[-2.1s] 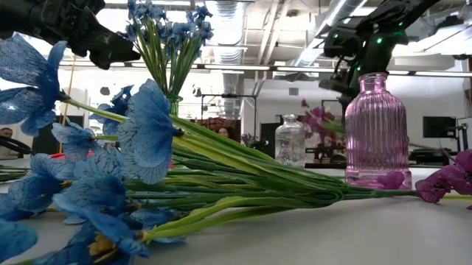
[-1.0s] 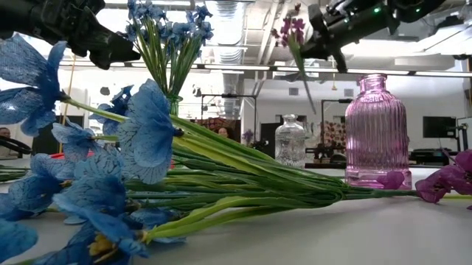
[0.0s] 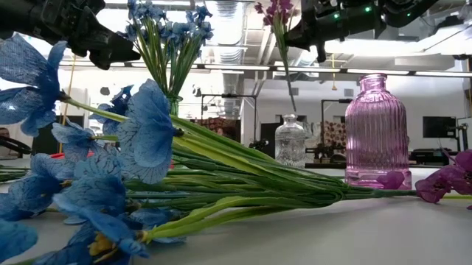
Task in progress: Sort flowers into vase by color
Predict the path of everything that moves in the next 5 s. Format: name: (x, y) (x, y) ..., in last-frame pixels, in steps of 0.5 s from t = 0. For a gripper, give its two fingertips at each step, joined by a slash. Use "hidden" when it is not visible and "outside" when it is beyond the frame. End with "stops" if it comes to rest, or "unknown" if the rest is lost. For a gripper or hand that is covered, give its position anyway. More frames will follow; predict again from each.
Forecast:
small purple flower bunch: (280, 40) (274, 43) (268, 50) (270, 58) (273, 60) (275, 65) (281, 74) (284, 79) stops
robot's right gripper: (279, 40)/(280, 41) (277, 37)/(278, 38) (267, 57)/(267, 58) (271, 64)/(272, 65) (272, 66)/(273, 67) (276, 74)/(279, 77) (300, 75)/(304, 80) (328, 50)/(329, 61) (385, 32)/(375, 51) outside outside

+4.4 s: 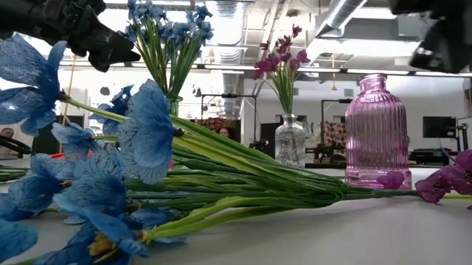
large purple flower bunch: (450, 180) (451, 179) (452, 177) (452, 175) (451, 172) (444, 166) (436, 165) (426, 139) (398, 75) (366, 34) (342, 45)
blue flower bunch: (159, 169) (159, 169) (159, 169) (159, 169) (159, 169) (159, 169) (159, 169) (159, 169) (153, 170) (142, 167) (128, 158)
robot's right gripper: outside/(461, 73) outside outside outside outside outside outside outside outside outside outside

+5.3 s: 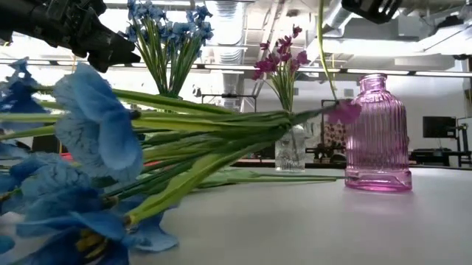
large purple flower bunch: (327, 52) hidden hidden (287, 28) (296, 34) (301, 41) (298, 45) (296, 48) (296, 51) (296, 54) (297, 59)
blue flower bunch: (119, 153) (144, 157) (169, 160) (178, 162) stops
robot's right gripper: outside outside outside outside outside (307, 21)/(307, 21) (299, 38)/(299, 39) (298, 47)/(298, 48) (298, 58)/(299, 59) (298, 60)/(299, 60) (297, 75)/(300, 76)

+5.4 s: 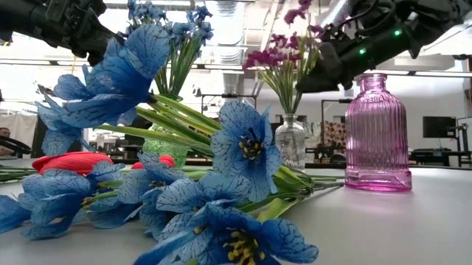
robot's left gripper: (140, 60)/(135, 51) (140, 60)/(135, 51) (140, 60)/(135, 51) (140, 60)/(135, 51) (139, 59)/(133, 48) (130, 56)/(116, 42) (103, 98)/(100, 80) (74, 133)/(89, 117) (78, 148)/(103, 136) (91, 166)/(117, 155) (81, 179)/(109, 171)
robot's right gripper: (296, 87)/(303, 91) (318, 96)/(322, 99) (344, 94)/(349, 97) (355, 76)/(359, 82) (367, 48)/(370, 64) (362, 19)/(363, 42) (354, 9)/(355, 34) (350, 2)/(351, 29) stops

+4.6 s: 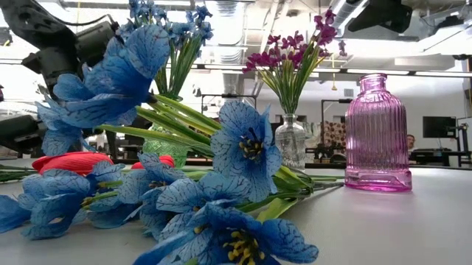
red tulip: hidden hidden hidden (107, 152) (110, 135) (98, 120) (85, 107) hidden hidden hidden hidden
red tulip: (151, 171) (151, 171) (145, 171) (135, 172) (127, 171) (121, 170) (113, 171) stops
robot's left gripper: (87, 171)/(114, 162) (82, 179)/(109, 171) (88, 178)/(97, 175) (112, 155)/(112, 155) (125, 124)/(125, 124) (107, 111)/(107, 111) (109, 84)/(109, 84) (108, 44)/(108, 44) outside outside outside
robot's right gripper: (350, 2)/(352, 29) (351, 2)/(352, 29) (351, 2)/(352, 29) (351, 2)/(352, 29) outside/(343, 17) outside/(342, 15) outside/(335, 5) outside outside outside outside

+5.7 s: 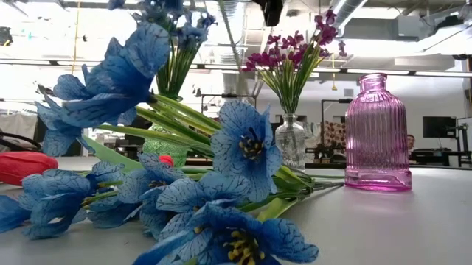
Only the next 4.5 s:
red tulip: (229, 29) (238, 41) (249, 48) (275, 33) (329, 28) (363, 33) (369, 37) (362, 37) (369, 39) (364, 46)

